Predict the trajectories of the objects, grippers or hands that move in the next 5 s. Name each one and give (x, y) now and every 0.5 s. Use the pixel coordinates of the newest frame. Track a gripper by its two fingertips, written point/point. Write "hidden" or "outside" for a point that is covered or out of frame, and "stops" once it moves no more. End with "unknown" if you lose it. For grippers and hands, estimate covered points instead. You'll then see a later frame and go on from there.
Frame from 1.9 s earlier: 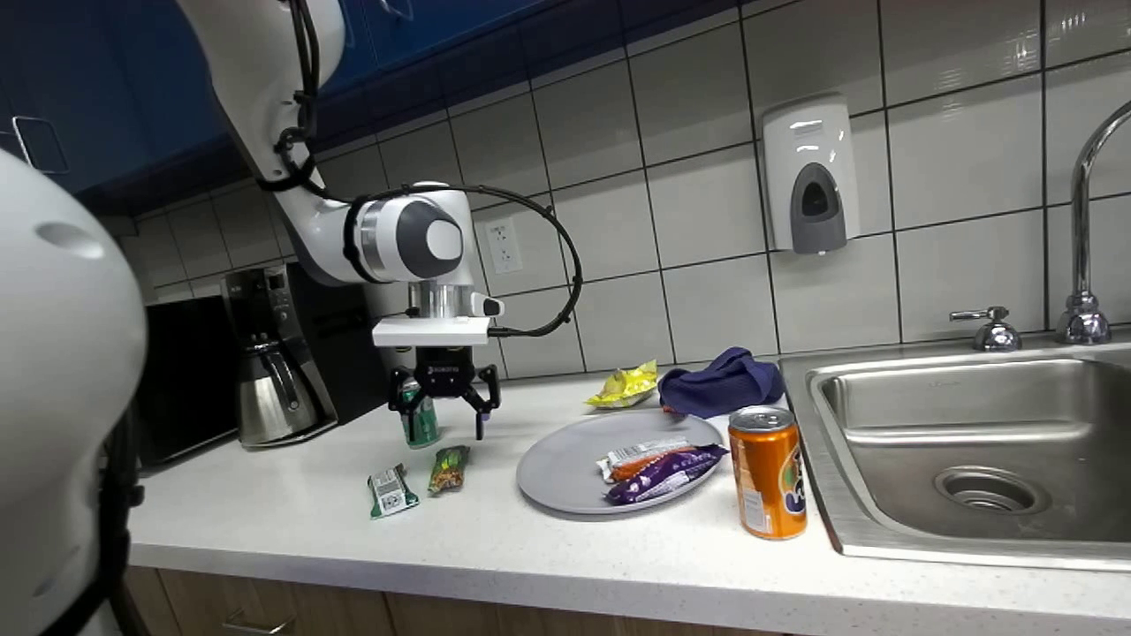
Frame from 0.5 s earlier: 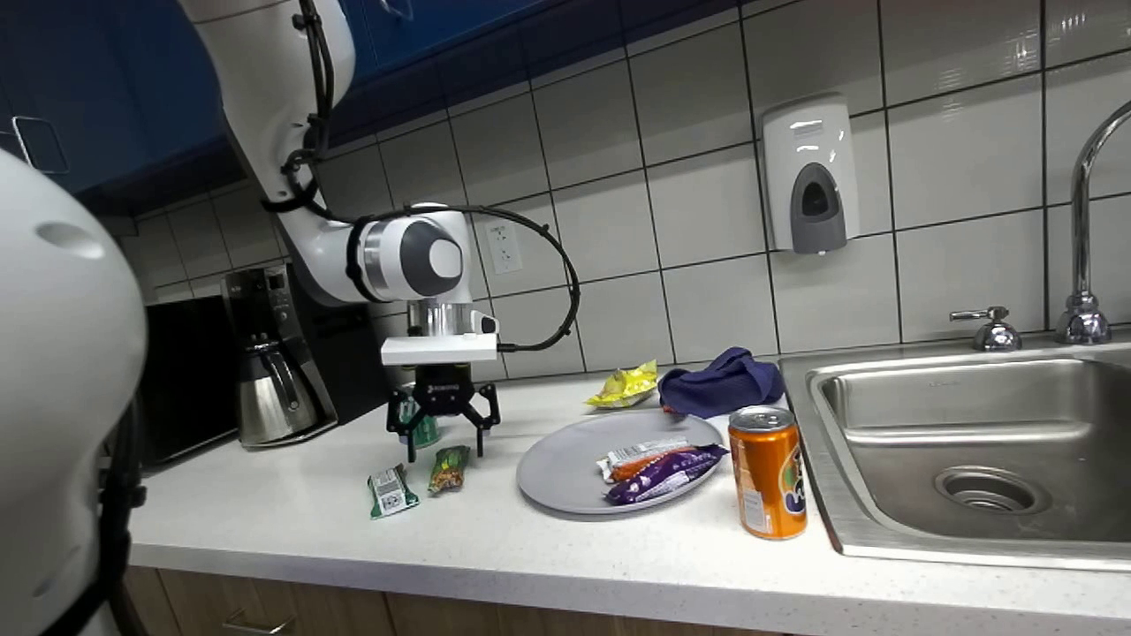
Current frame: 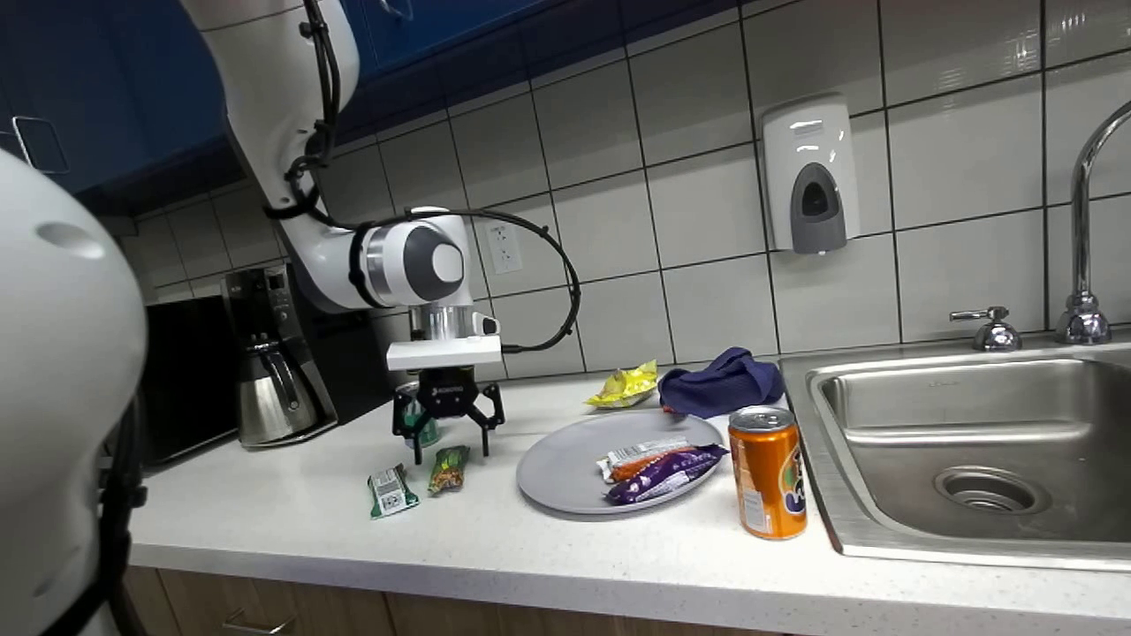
green and yellow granola bar: (449, 470) (449, 470) (449, 470) (449, 470) (448, 470) (447, 465) (449, 452) (464, 434) (492, 426) (520, 429) (546, 437)
gripper: (483, 453)/(421, 462) (484, 452)/(424, 461) (479, 451)/(419, 462) (479, 450)/(420, 463) (469, 457)/(430, 466) (461, 461)/(437, 467) (461, 444)/(436, 450) (479, 426)/(455, 432) (507, 419)/(482, 425) (536, 422)/(510, 429) (563, 429)/(536, 436)

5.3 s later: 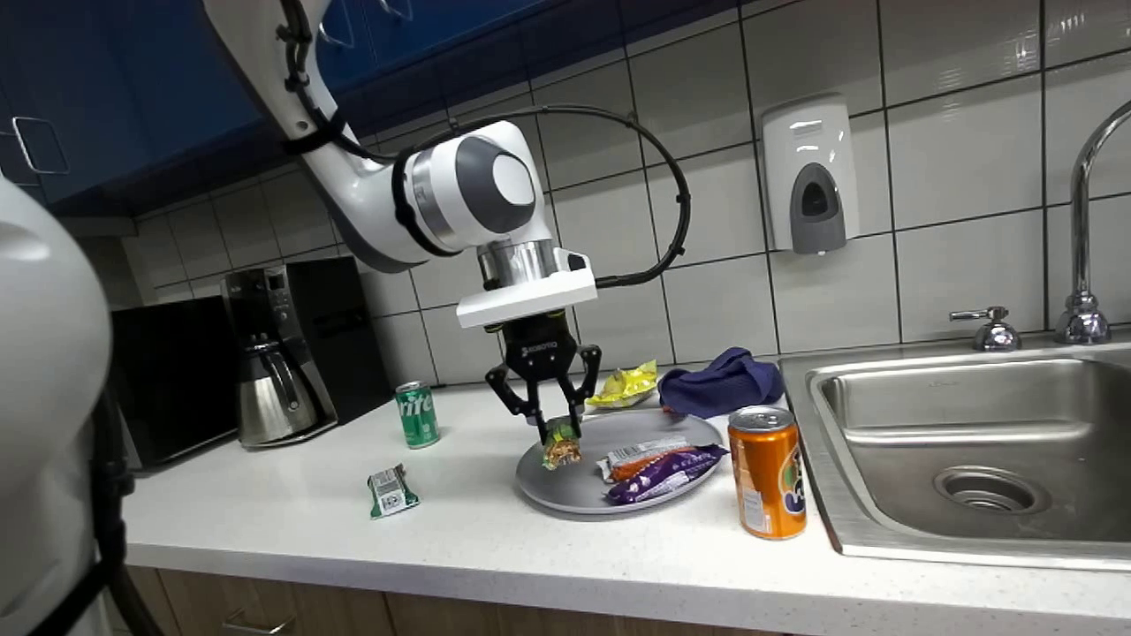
green and yellow granola bar: (560, 443) (568, 458) (575, 473) stops
gripper: (576, 435)/(548, 442) (586, 447)/(558, 454) (589, 462)/(561, 470) (592, 457)/(547, 469) (588, 431)/(520, 450) (546, 411)/(480, 430) (487, 420)/(421, 437) (445, 431)/(377, 448) (421, 455)/(351, 472) (414, 474)/(345, 491) (416, 479)/(349, 496)

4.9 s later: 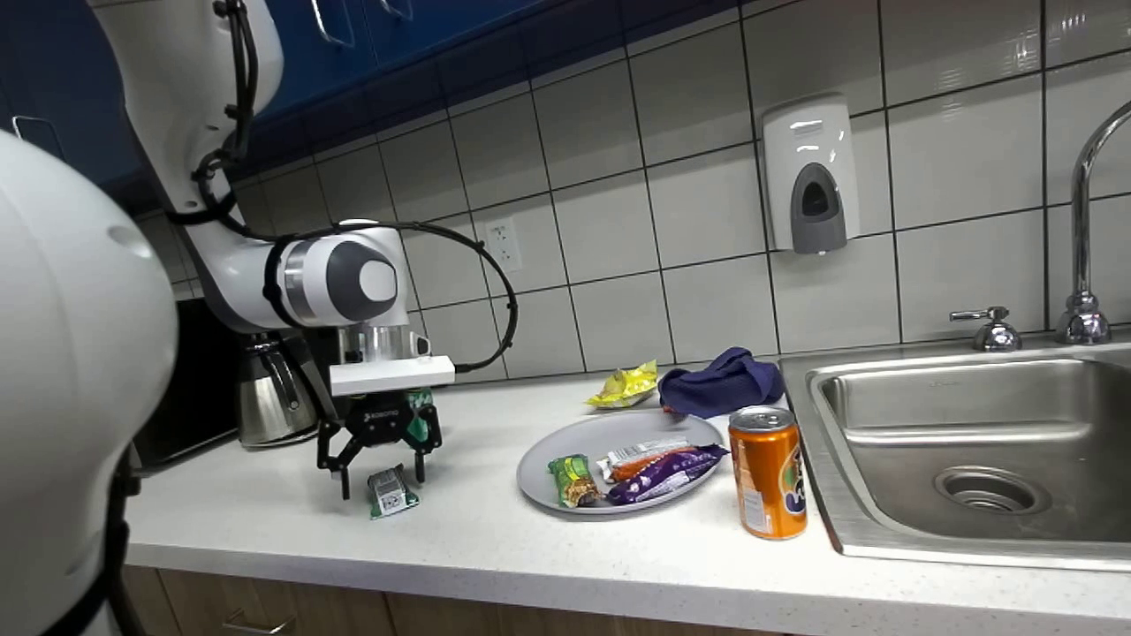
dark green and white snack bar: (391, 491) (391, 491) (397, 484) (413, 470) (448, 445) (482, 424) (510, 410) (533, 404) (553, 403) (573, 409) (591, 423)
gripper: (417, 479)/(349, 495) (408, 484)/(363, 496) (404, 483)/(376, 492) (420, 464)/(393, 473) (465, 438)/(439, 446) (499, 418)/(472, 425) (529, 406)/(503, 411) (548, 402)/(524, 406) (568, 402)/(546, 403) (587, 406)/(565, 406) (607, 422)/(585, 420)

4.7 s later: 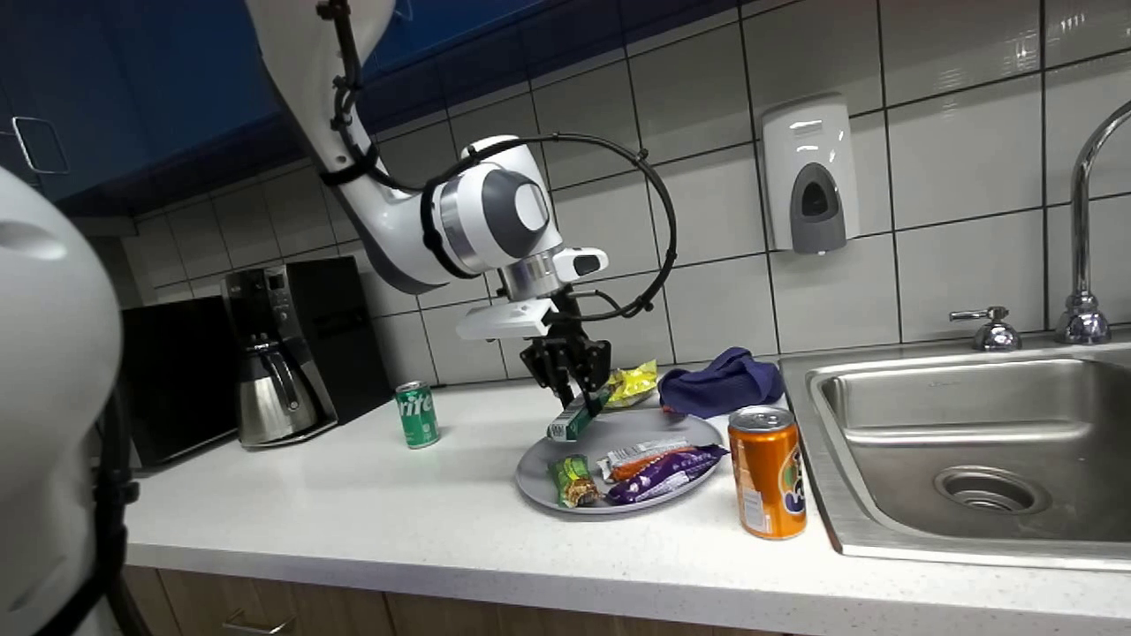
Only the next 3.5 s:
dark green and white snack bar: (580, 415) (596, 426) (601, 433) (607, 436) stops
gripper: (594, 412)/(572, 412) (610, 426)/(587, 423) (613, 432)/(591, 429) (624, 430)/(582, 424) (616, 416)/(564, 413) (585, 400)/(528, 401) (555, 387)/(494, 391) (531, 373)/(467, 381)

